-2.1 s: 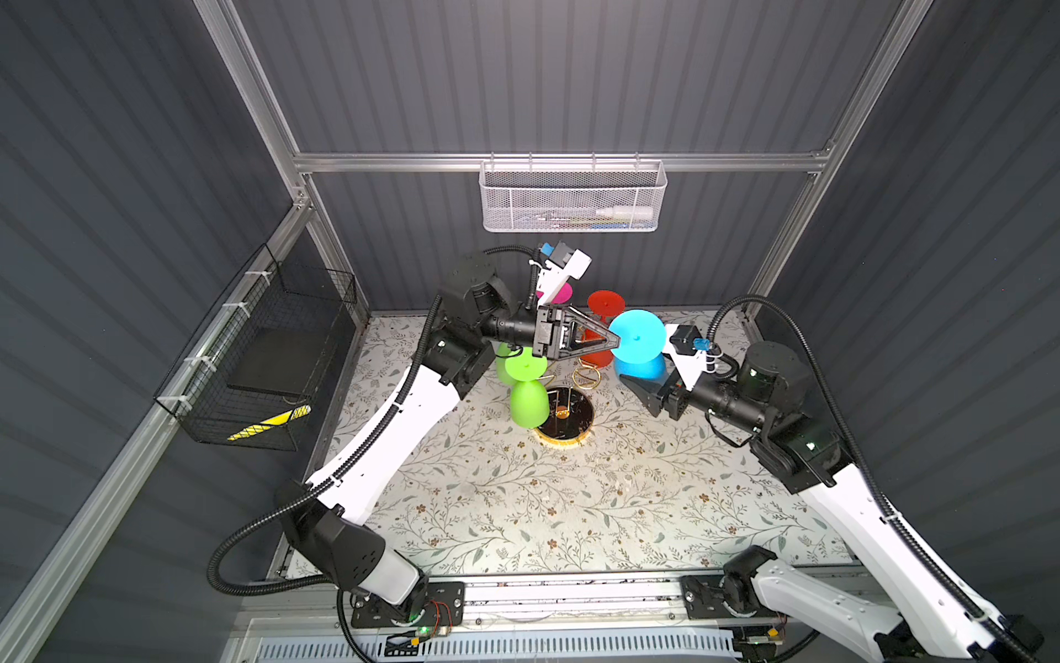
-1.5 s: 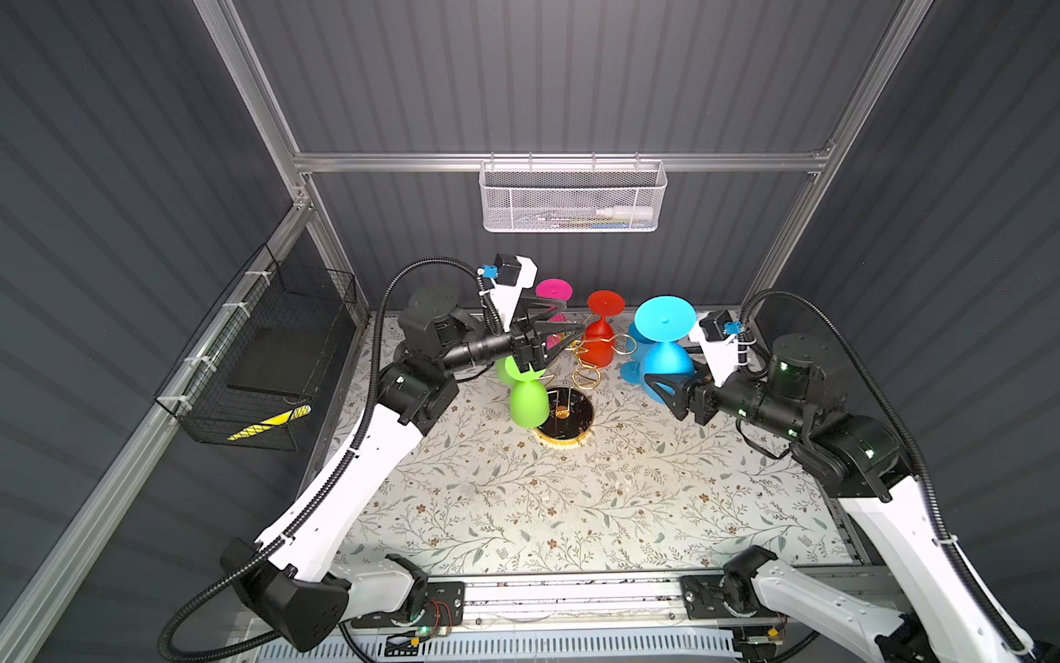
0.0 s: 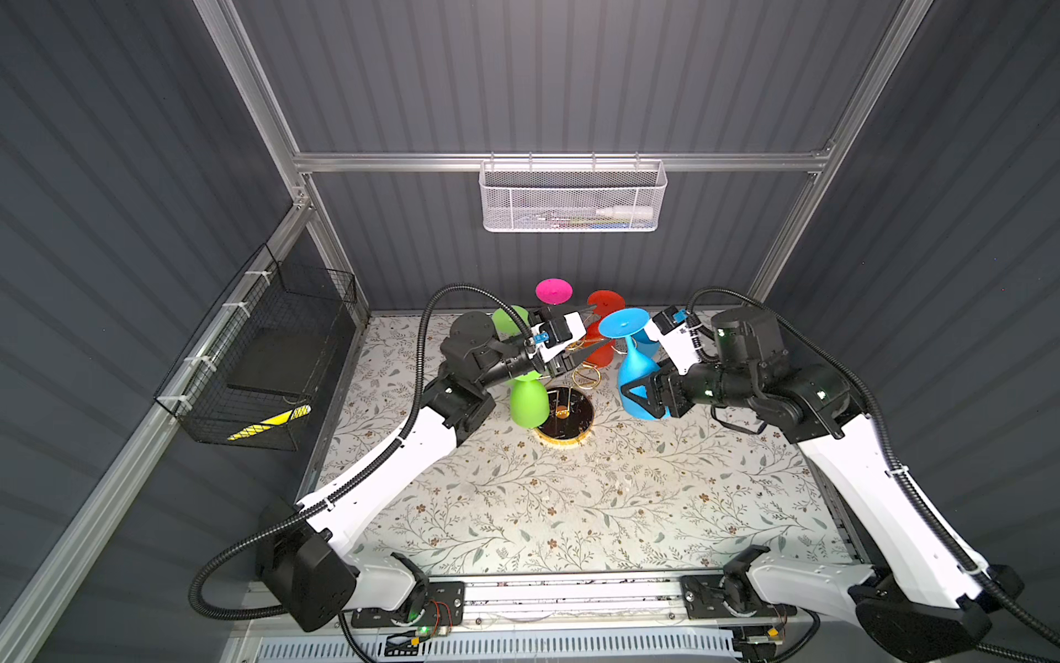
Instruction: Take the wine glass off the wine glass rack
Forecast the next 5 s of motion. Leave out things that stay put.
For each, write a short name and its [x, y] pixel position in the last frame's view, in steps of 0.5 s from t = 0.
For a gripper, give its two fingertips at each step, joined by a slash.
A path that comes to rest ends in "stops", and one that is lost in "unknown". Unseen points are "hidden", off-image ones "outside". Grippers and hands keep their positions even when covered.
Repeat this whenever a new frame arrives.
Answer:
blue wine glass: [636, 366] [631, 369] [628, 369] [629, 359] [633, 339] [629, 336] [627, 334] [625, 332] [645, 325] [689, 334] [714, 375]
robot's left gripper: [597, 307]/[610, 338] [604, 316]/[612, 338] [605, 324]/[609, 333] [593, 316]/[595, 318] [578, 315]/[579, 316] [573, 316]/[574, 316] [570, 315]/[571, 316] [569, 314]/[570, 314] [561, 310]/[575, 317] [508, 295]/[547, 310] [458, 299]/[511, 315]
robot's right gripper: [621, 388]/[645, 371] [615, 390]/[638, 374] [612, 391]/[635, 375] [617, 378]/[644, 359] [663, 373]/[687, 357] [680, 371]/[700, 362] [668, 351]/[684, 346] [658, 336]/[660, 336] [665, 335]/[665, 335] [748, 347]/[748, 347] [755, 381]/[755, 381]

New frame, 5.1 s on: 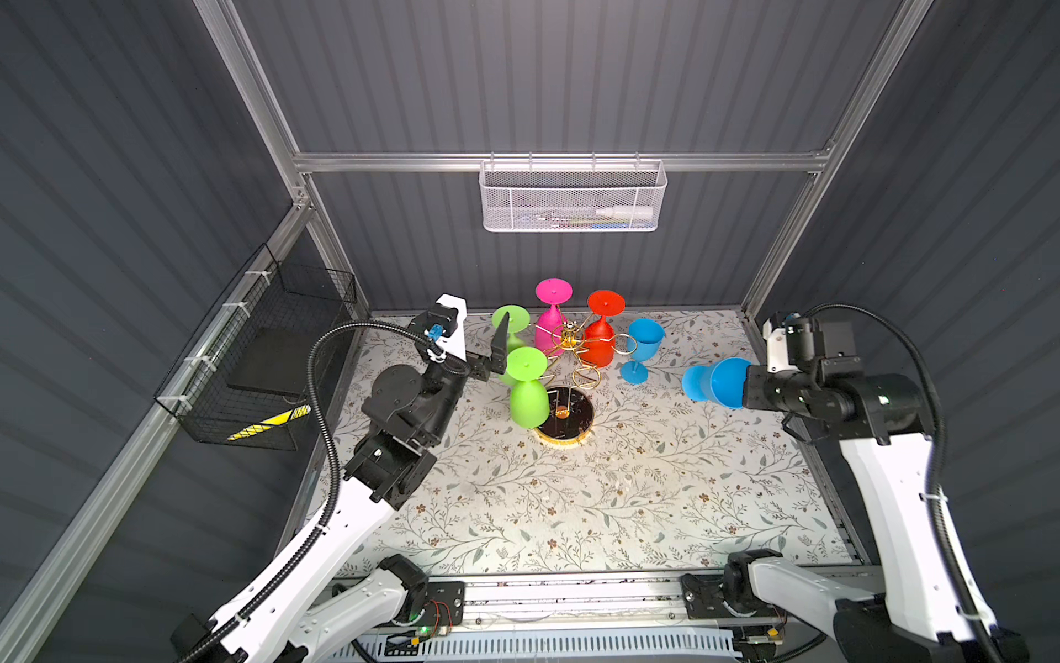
blue wine glass: [719, 383] [699, 378] [690, 364] [685, 354] stops
robot's left gripper: [452, 299]/[508, 316] [441, 309]/[498, 327] [436, 318]/[492, 336] [423, 321]/[480, 336] [403, 323]/[456, 325] [432, 333]/[461, 327] [481, 358]/[493, 350] [508, 368]/[520, 361] stops
robot's right gripper: [751, 383]/[751, 383] [723, 373]/[723, 373] [714, 352]/[714, 352] [705, 347]/[716, 348] [711, 320]/[732, 325] [710, 330]/[732, 338] [700, 353]/[720, 361] stops

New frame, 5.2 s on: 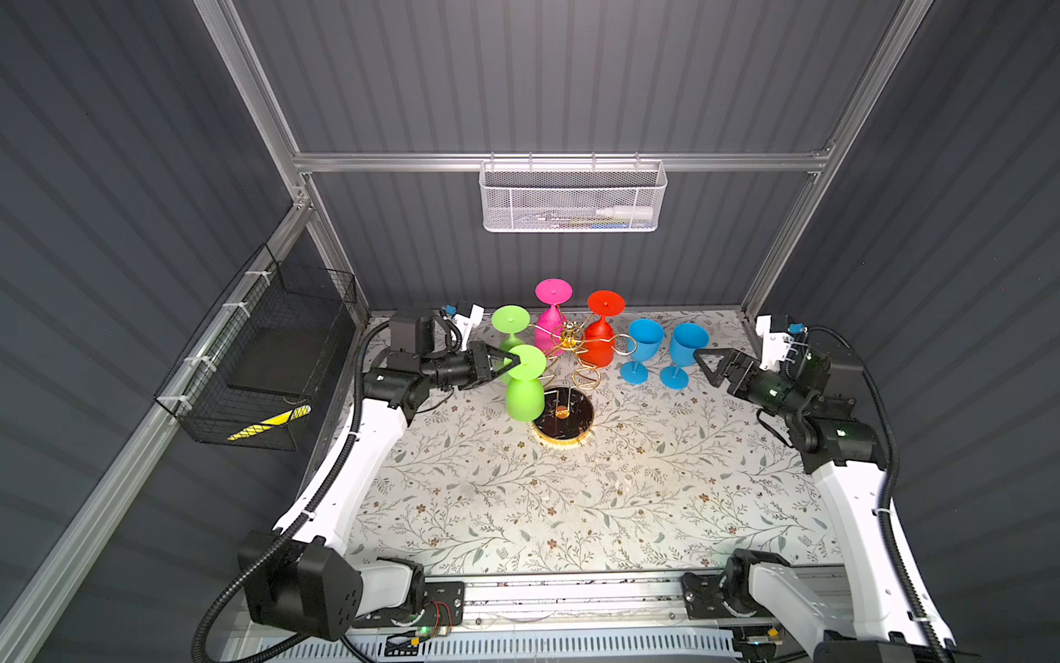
green wine glass: [525, 385] [518, 379] [515, 374] [514, 370] [517, 367] [523, 369] [523, 371] [522, 363] [521, 358] [518, 353] [495, 350]
robot's left gripper: [515, 362]/[518, 360] [514, 360]/[516, 358] [514, 355]/[515, 354] [513, 349]/[514, 348] [514, 346]/[514, 346] [522, 349]/[522, 348] [526, 350]/[527, 350] [526, 342]/[527, 341] [527, 338]/[528, 337] [524, 331]/[525, 331] [500, 328]/[501, 328]

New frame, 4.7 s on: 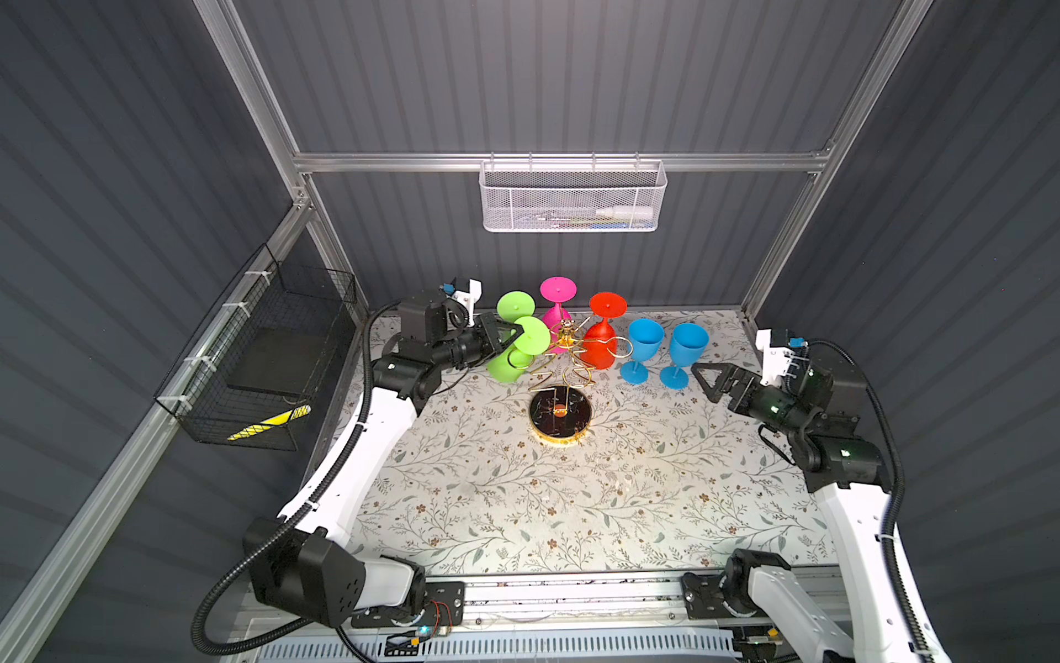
green wine glass: [517, 351] [484, 350] [452, 323] [473, 300] [517, 304] [544, 311] [547, 310] [548, 311] [550, 313] [555, 315] [571, 322]
robot's left gripper: [522, 330]/[522, 329] [488, 330]/[488, 329] [445, 311]/[446, 310] [468, 283]/[468, 283] [518, 296]/[519, 295] [527, 296]/[527, 295] [531, 293]/[531, 292] stops
robot's right gripper: [693, 368]/[721, 375] [693, 369]/[721, 376] [692, 370]/[720, 373] [692, 374]/[721, 350] [621, 367]/[646, 321] [578, 360]/[602, 309] [550, 346]/[571, 296] [525, 337]/[547, 291] [532, 342]/[556, 298] [540, 343]/[560, 306] [556, 355]/[575, 323]

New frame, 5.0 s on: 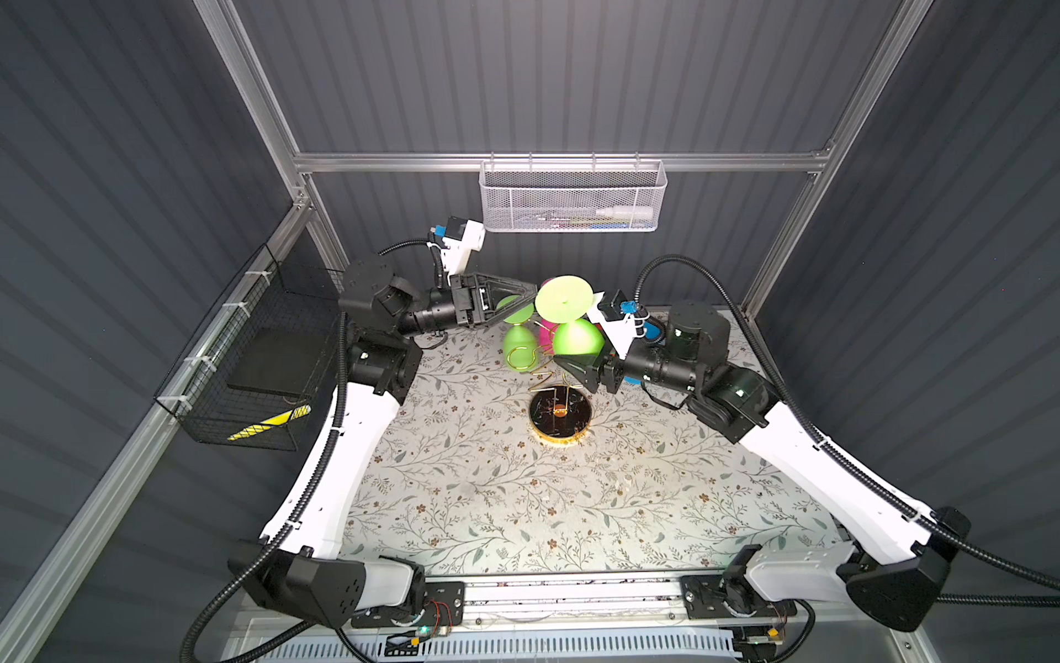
green wine glass: [571, 322] [605, 345] [615, 363] [604, 372] [603, 369] [609, 351] [606, 328] [606, 325] [606, 327] [608, 325] [614, 320]
robot's left gripper: [535, 294]/[535, 290] [517, 285]/[528, 297] [556, 303]/[570, 331] [573, 311]/[585, 339] [579, 318]/[583, 328] [571, 315]/[572, 318] [551, 308]/[553, 309] [550, 310]/[552, 311] [551, 312]/[552, 313] [551, 312]/[552, 313] [541, 307]/[558, 317]
robot's right gripper: [556, 355]/[575, 323] [591, 376]/[613, 352] [598, 389]/[620, 370] [587, 394]/[609, 377] [584, 394]/[604, 378] [597, 388]/[622, 370] [646, 391]/[668, 373] [658, 363]/[674, 355] [645, 342]/[654, 339] [637, 335]/[638, 335] [643, 330]/[643, 330]

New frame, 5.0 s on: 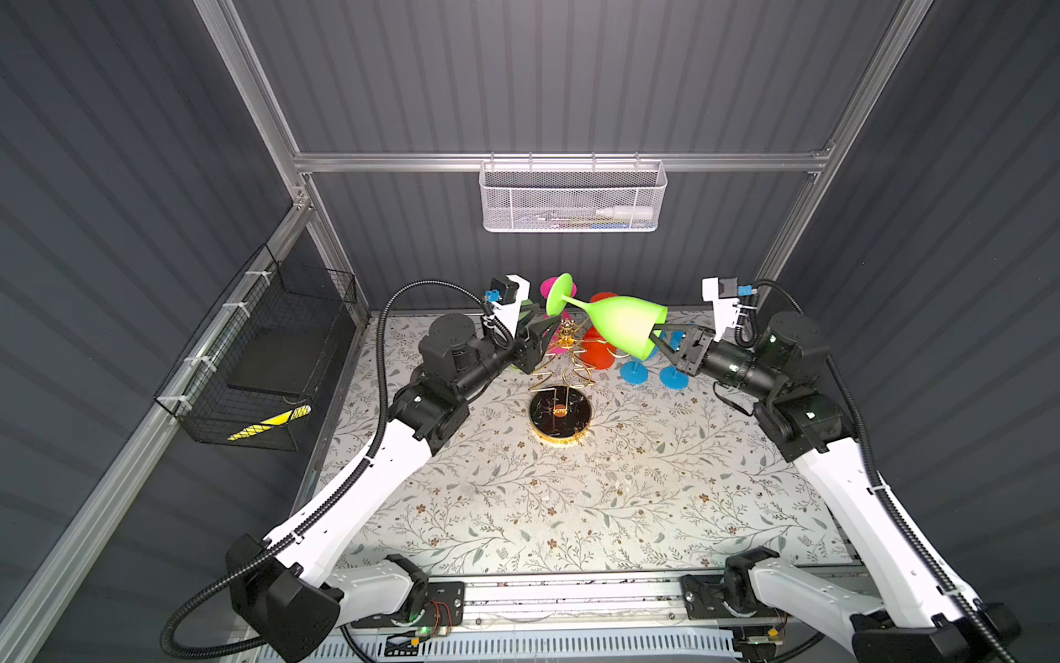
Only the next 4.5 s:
green wine glass: [614, 320] [702, 334] [728, 406] [725, 412] [727, 395] [729, 373] [725, 369] stops
robot's left gripper: [539, 306]/[558, 318] [493, 302]/[536, 319] [451, 313]/[502, 322] [420, 328]/[475, 331] [392, 338]/[449, 335] [390, 340]/[447, 337] [395, 341]/[450, 338] [397, 342]/[450, 338] [401, 335]/[441, 325] [458, 317]/[483, 312]
robot's right gripper: [646, 329]/[646, 329] [741, 348]/[742, 348] [759, 418]/[760, 418] [749, 411]/[749, 411] [754, 390]/[755, 390] [754, 368]/[754, 368] [744, 364]/[750, 365] [742, 349]/[762, 354] [737, 338]/[763, 347] [670, 375]/[695, 370]

